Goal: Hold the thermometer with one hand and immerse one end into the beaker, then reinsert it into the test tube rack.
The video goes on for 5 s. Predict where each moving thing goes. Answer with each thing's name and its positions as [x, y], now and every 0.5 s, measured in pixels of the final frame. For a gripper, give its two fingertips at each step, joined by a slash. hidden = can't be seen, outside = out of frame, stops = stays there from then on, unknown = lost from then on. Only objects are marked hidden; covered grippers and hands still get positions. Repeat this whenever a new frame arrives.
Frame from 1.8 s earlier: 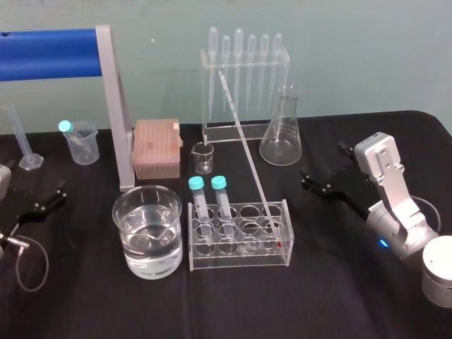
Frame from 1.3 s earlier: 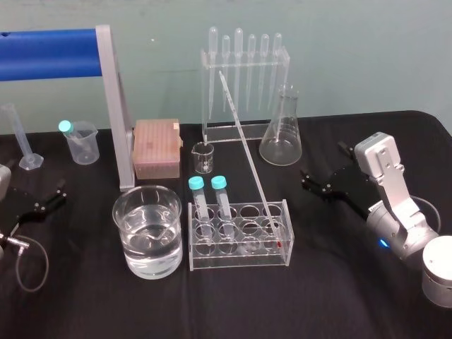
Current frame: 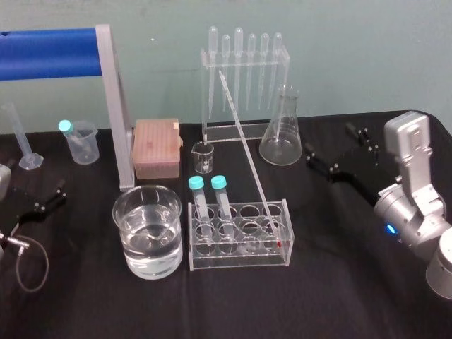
robot's right gripper: [306, 145]/[345, 127] [287, 85]/[327, 68] [234, 83]/[273, 65] [217, 105]/[253, 88] [215, 118]/[250, 102] [211, 127]/[245, 110] [211, 126]/[245, 110] [210, 126]/[245, 111] [212, 125]/[242, 112] [221, 121]/[235, 115] [228, 120]/[231, 119]

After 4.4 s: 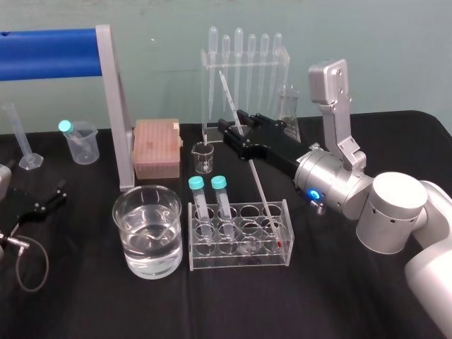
glass thermometer with red bulb: [250, 159] [251, 158] [252, 153] [255, 126] [253, 82] [224, 64] [176, 69] [148, 99] [126, 127] [123, 139] [126, 142]
robot's right gripper: [219, 122]/[236, 114] [228, 120]/[231, 119] [229, 120]/[231, 119] [236, 89]/[238, 88] [241, 28]/[243, 27] outside [155, 9]/[158, 7] [112, 61]/[114, 58] [98, 93]/[100, 91] [95, 107]/[97, 105] [98, 111]/[99, 109]

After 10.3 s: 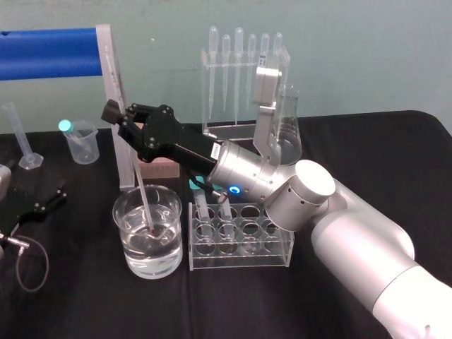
glass thermometer with red bulb: [131, 142] [131, 142] [131, 142] [131, 142] [135, 123] [139, 104] [192, 47] [274, 39] [295, 81] [286, 104] [282, 125]
robot's right gripper: [104, 109]/[105, 106] [104, 109]/[105, 106] [104, 109]/[105, 106] [104, 109]/[105, 106] [104, 109]/[105, 106] [109, 81]/[110, 78] outside outside [281, 45]/[284, 43] [272, 70]/[274, 68] [266, 88]/[268, 86]

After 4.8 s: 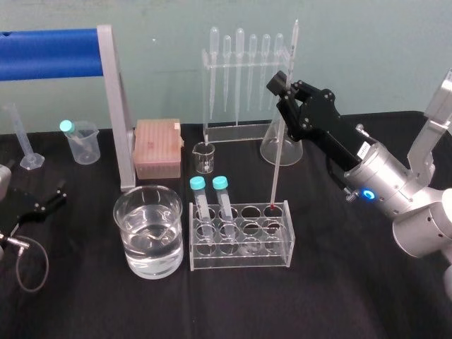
glass thermometer with red bulb: [284, 115] [280, 141] [280, 149] [278, 156] [272, 158] [264, 159] [255, 159] stops
robot's right gripper: [271, 78]/[274, 76] [265, 105]/[267, 103] [267, 113]/[269, 111] [263, 123]/[265, 121] [263, 123]/[265, 122] [257, 126]/[264, 120] [251, 130]/[269, 113] [249, 132]/[273, 111] [292, 103]/[330, 88] [318, 142]/[358, 137] [317, 145]/[357, 140]

